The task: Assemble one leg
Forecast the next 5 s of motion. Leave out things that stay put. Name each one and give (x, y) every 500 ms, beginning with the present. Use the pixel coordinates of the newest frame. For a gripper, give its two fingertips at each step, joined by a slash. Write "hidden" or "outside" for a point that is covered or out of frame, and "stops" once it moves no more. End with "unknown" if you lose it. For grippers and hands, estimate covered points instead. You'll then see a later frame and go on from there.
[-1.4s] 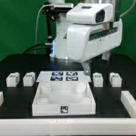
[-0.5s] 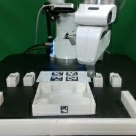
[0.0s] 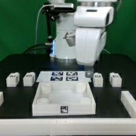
white square tabletop: (64, 99) (64, 99) (64, 99) (65, 99) (66, 100) (68, 101) (84, 103) (99, 107) (101, 107) stops
gripper: (88, 76)/(92, 68) (67, 83)/(62, 74) (64, 92)/(61, 82) (63, 92)/(61, 85) (62, 89)/(61, 88) (62, 89)/(61, 88) (77, 92)/(76, 91) (92, 95)/(91, 94) (92, 95)/(92, 94) (93, 98)/(91, 91) (93, 100)/(90, 89)

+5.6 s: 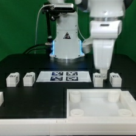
white table leg with tags: (115, 79) (115, 79) (115, 79) (115, 79) (115, 79) (115, 79) (115, 79) (117, 79) (119, 79) (117, 60) (119, 51)
gripper: (106, 77)/(108, 69) (106, 75)/(119, 70) (108, 75)/(126, 72) (105, 73)/(123, 70) (109, 74)/(126, 72) (109, 78)/(127, 76) (111, 80)/(128, 79) (115, 80)/(123, 79) (115, 80)/(123, 79) (112, 65)/(121, 63) (116, 46)/(126, 46)

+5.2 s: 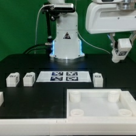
white table leg with tags: (121, 50) (111, 48) (110, 55) (117, 69) (129, 87) (129, 95) (127, 95) (126, 94) (126, 97) (126, 100) (126, 100)
gripper: (117, 48)/(126, 47) (104, 41)/(116, 40) (102, 44)/(113, 44) (113, 73)/(124, 72) (122, 81)/(133, 79) (121, 89)/(133, 87) (120, 89)/(131, 87) (118, 88)/(130, 86) (119, 92)/(130, 90) (119, 95)/(130, 93) (112, 96)/outside

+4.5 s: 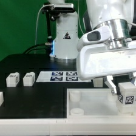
gripper: (119, 95)/(130, 93) (112, 96)/outside (112, 96)/outside (114, 85)/outside (113, 89)/outside (110, 92)/(135, 84) (109, 96)/(135, 89) (116, 95)/(129, 93) (116, 94)/(129, 96) (124, 92)/(130, 98) (120, 91)/outside

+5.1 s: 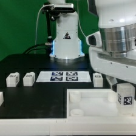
gripper: (118, 92)/outside (113, 95)/outside (114, 97)/outside (118, 96)/(131, 97) (118, 94)/(125, 99) (120, 93)/(126, 99) (115, 94)/outside (113, 96)/outside (119, 95)/(133, 95) (121, 93)/(130, 97) (124, 93)/(129, 98)

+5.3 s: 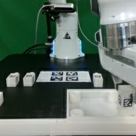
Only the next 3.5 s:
gripper: (121, 92)/(134, 100) (114, 94)/outside (113, 96)/outside (119, 95)/(131, 97) (122, 94)/(128, 99) (125, 93)/(126, 100) (126, 88)/(128, 100) (133, 72)/outside

